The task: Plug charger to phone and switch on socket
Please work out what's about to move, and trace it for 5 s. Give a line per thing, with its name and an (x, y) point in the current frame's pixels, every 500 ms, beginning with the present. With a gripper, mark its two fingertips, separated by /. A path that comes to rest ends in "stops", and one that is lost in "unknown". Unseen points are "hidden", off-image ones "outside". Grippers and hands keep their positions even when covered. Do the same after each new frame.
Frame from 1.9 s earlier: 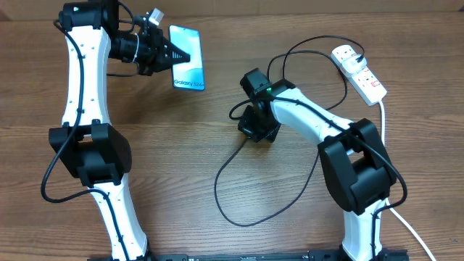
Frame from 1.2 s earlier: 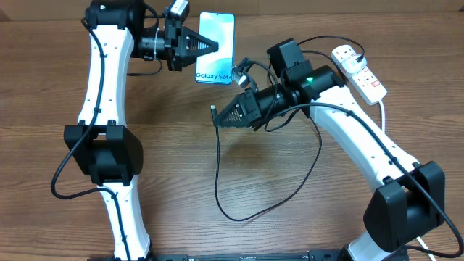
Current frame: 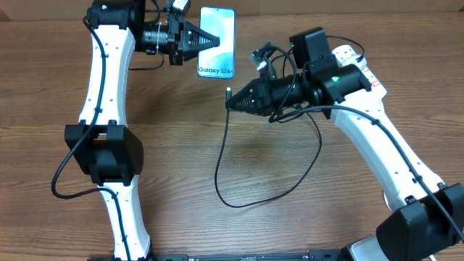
Galaxy S24+ phone: (217, 43) (218, 45) (218, 49) (218, 53) stops
black charger cable plug: (228, 96) (219, 100) stops
robot's left gripper: (218, 42)/(218, 42) (220, 45)/(220, 45) (220, 48)/(220, 48) (220, 53)/(220, 53) stops
robot's right gripper: (228, 107)/(228, 107) (220, 109)/(220, 109) stops

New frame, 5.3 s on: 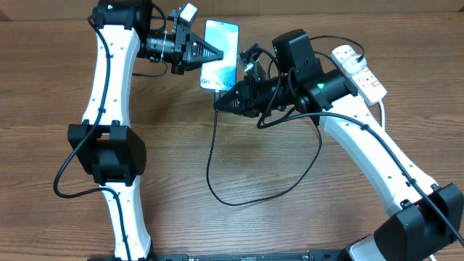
Galaxy S24+ phone: (220, 56) (219, 57) (215, 56) (210, 56) (206, 56) (208, 54) (210, 54) (210, 53) (210, 53) (209, 54) (204, 58)
black charger cable plug: (217, 98) (216, 98) (212, 97) (209, 96) (205, 95) (207, 94) (208, 92) (208, 92) (209, 91) (211, 92) (207, 96)
robot's left gripper: (222, 56)/(222, 56) (221, 58)/(221, 58) (220, 59)/(220, 59) (223, 63)/(223, 63) (208, 55)/(208, 55) (211, 54)/(211, 53) (211, 54)/(211, 53) (211, 54)/(211, 53) (211, 53)/(211, 53) (212, 54)/(212, 54) (207, 60)/(207, 60)
robot's right gripper: (218, 106)/(218, 106) (217, 105)/(217, 105) (219, 97)/(219, 97) (223, 88)/(225, 89) (217, 101)/(224, 105) (206, 100)/(210, 102) (207, 95)/(210, 97) (208, 95)/(208, 95) (208, 93)/(209, 94) (205, 82)/(221, 93) (216, 90)/(240, 104)

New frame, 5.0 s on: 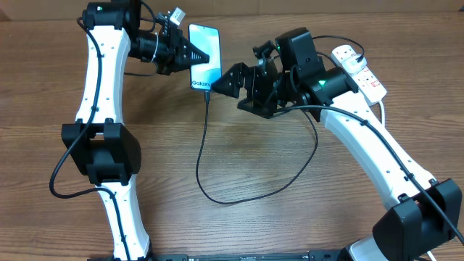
Galaxy S24+ phone: (204, 58) (215, 91) (215, 92) (218, 96) (222, 100) stops
black charger cable plug: (207, 96) (213, 123) (215, 124) (219, 127) (223, 130) stops
robot's left gripper: (207, 60)/(207, 60) (216, 93)/(216, 93) (215, 94)/(216, 94) (224, 99)/(224, 99) (220, 102)/(223, 101) (210, 106)/(220, 103) (186, 102)/(202, 94) (149, 40)/(185, 32) (132, 33)/(173, 25) stops
robot's right gripper: (216, 90)/(240, 104) (243, 98)/(272, 112) (247, 101)/(277, 114) (248, 101)/(277, 114) (248, 102)/(278, 115) (250, 103)/(280, 115) (258, 104)/(289, 113) (349, 51)/(381, 67) (387, 43)/(420, 59) (377, 61)/(407, 76) (370, 67)/(399, 82)

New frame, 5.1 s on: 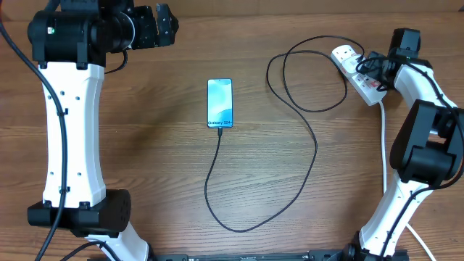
robot's right gripper: (369, 67)/(397, 81) (367, 68)/(395, 83) (366, 69)/(394, 84) (362, 75)/(390, 91) (400, 68)/(434, 96) (351, 127)/(390, 149) (347, 148)/(386, 171) (345, 139)/(384, 153) (338, 153)/(376, 152) (327, 148)/(362, 141) (322, 150)/(356, 143)

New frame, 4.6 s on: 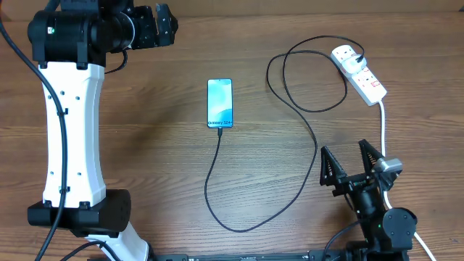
robot's left gripper: (132, 33)/(173, 26) (132, 33)/(173, 26) (132, 33)/(173, 26) (132, 33)/(173, 26) (132, 33)/(173, 26) (127, 52)/(169, 44) (120, 85)/(164, 79) (117, 128)/(158, 123) (126, 147)/(166, 148) (128, 148)/(167, 150) (121, 154)/(159, 151)

